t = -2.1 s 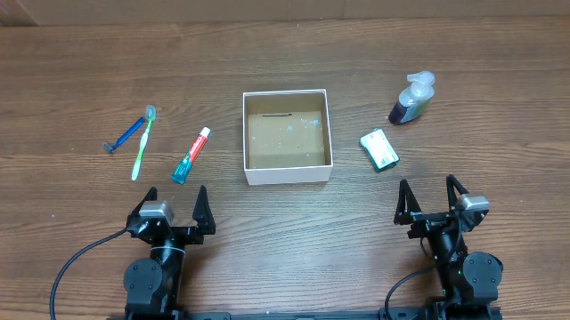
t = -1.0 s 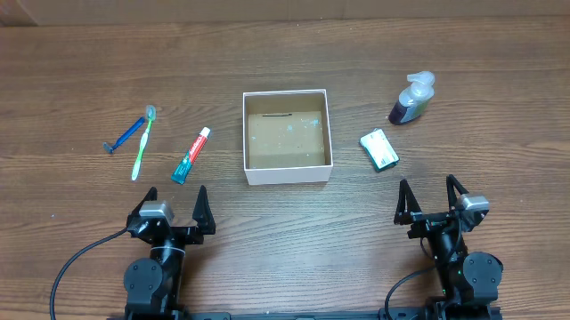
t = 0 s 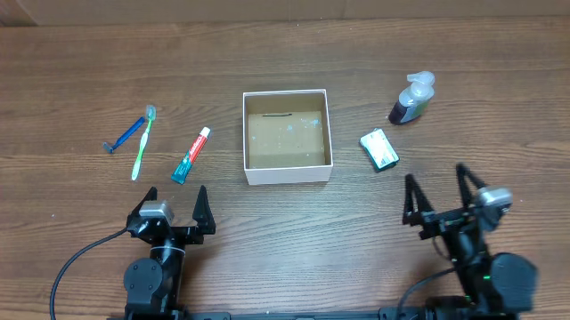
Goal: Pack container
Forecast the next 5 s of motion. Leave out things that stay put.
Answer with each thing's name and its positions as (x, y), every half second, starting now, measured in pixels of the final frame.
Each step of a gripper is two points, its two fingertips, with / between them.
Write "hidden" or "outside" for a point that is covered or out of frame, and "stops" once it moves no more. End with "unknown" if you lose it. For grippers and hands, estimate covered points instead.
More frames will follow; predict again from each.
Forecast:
clear pump bottle with dark liquid: (412, 100) (412, 100) (412, 100) (412, 100) (412, 100) (412, 100) (410, 104) (405, 109) (407, 115) (397, 107) (358, 83)
robot's right gripper: (410, 173)/(458, 163) (403, 102)/(449, 107) (416, 81)/(458, 89) (409, 77)/(447, 88) (403, 74)/(443, 82) (407, 70)/(437, 88) (411, 75)/(431, 95) (419, 89)/(429, 97) (418, 92)/(424, 95) (432, 76)/(439, 78) (355, 55)/(361, 56)

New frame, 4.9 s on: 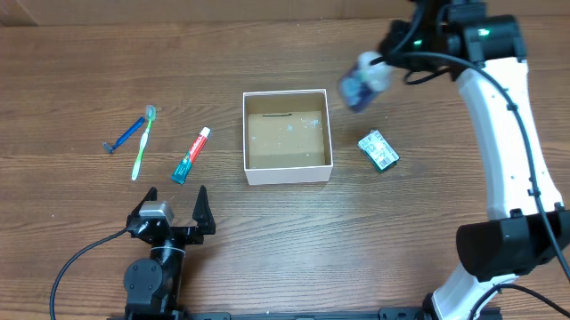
clear pump bottle with dark liquid: (367, 80) (322, 96) (277, 112) (272, 109) (263, 116) stops
robot's right gripper: (375, 52)/(381, 53) (297, 72)/(304, 72) (280, 84)/(287, 85) (277, 83)/(284, 85) (269, 92)/(276, 94) (268, 96)/(275, 98) (263, 95)/(278, 98) (255, 97)/(278, 100) (239, 80)/(266, 81) (347, 57)/(379, 64) (375, 106)/(402, 115)

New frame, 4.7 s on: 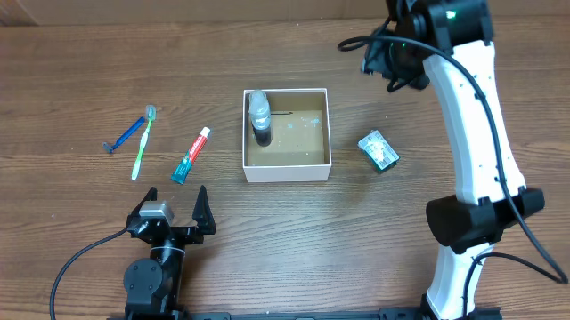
green and white soap packet: (379, 151) (378, 151) (377, 151) (381, 153) (383, 157) (388, 153) (389, 119) (369, 92) (308, 91) (299, 108) (299, 115)
robot's right gripper: (373, 70)/(403, 79) (369, 124)/(393, 134) (363, 142)/(385, 157) (367, 139)/(394, 161) (370, 154)/(404, 176) (373, 160)/(405, 175) (378, 136)/(412, 150) (353, 85)/(389, 99) (285, 97)/(323, 100) (281, 114)/(316, 116) (279, 118)/(313, 120)

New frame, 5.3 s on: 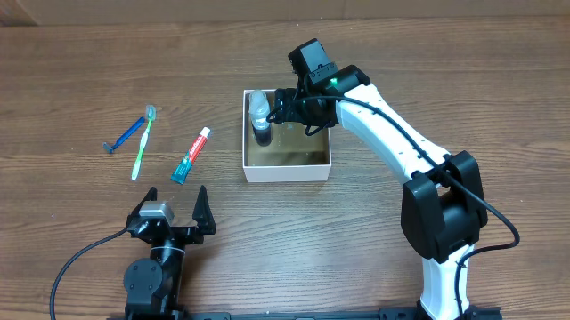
white cardboard box: (287, 135) (288, 135) (294, 136) (297, 136) (299, 137) (299, 137) (299, 137) (298, 137) (296, 138) (289, 137) (288, 137)
green and white soap packet: (297, 115) hidden (295, 126) (297, 127) (299, 126) (300, 126) (300, 126) (300, 127) (299, 127) (295, 127) (294, 127)
robot's right gripper: (277, 114)/(311, 116) (280, 118)/(313, 120) (283, 126)/(316, 127) (281, 127)/(319, 127) (285, 128)/(324, 127) (290, 111)/(332, 109) (315, 101)/(362, 103) (352, 121)/(396, 127) (350, 148)/(392, 152) (343, 148)/(384, 152) (341, 122)/(381, 126)

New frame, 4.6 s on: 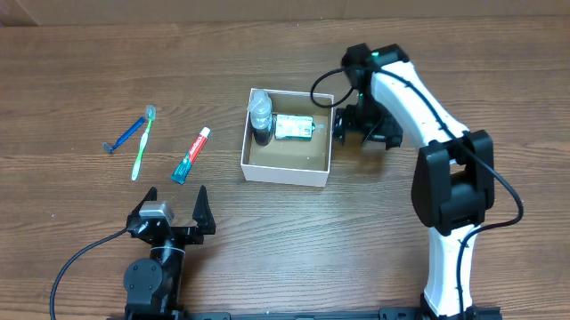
robot's left gripper: (156, 189)/(202, 187) (156, 189)/(202, 187) (156, 189)/(202, 187) (156, 189)/(202, 187) (156, 189)/(202, 187) (156, 189)/(202, 187) (156, 189)/(202, 187) (160, 185)/(206, 187) (146, 165)/(199, 167) (162, 143)/(210, 144) (176, 132)/(218, 141)
robot's right gripper: (346, 140)/(387, 145) (338, 121)/(377, 124) (334, 119)/(373, 119) (332, 119)/(369, 115) (326, 114)/(362, 109) (355, 97)/(395, 100) (418, 92)/(460, 108) (451, 97)/(490, 122) (451, 84)/(489, 109) stops

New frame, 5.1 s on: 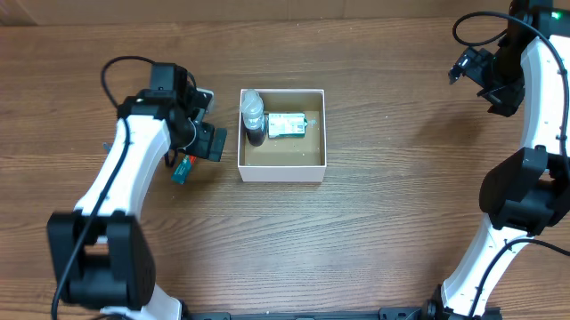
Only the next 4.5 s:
red and teal toothpaste tube: (191, 156) (191, 156) (191, 156) (191, 157) (191, 159) (185, 140) (186, 102) (241, 99) (279, 126) (285, 149)
robot's left gripper: (182, 140)/(221, 149) (182, 140)/(219, 150) (177, 147)/(212, 155) (191, 153)/(202, 156) (190, 158)/(196, 159) (186, 138)/(188, 138) (184, 101)/(186, 101) (246, 92)/(249, 93) (288, 128)/(290, 131) (285, 155)/(288, 160)

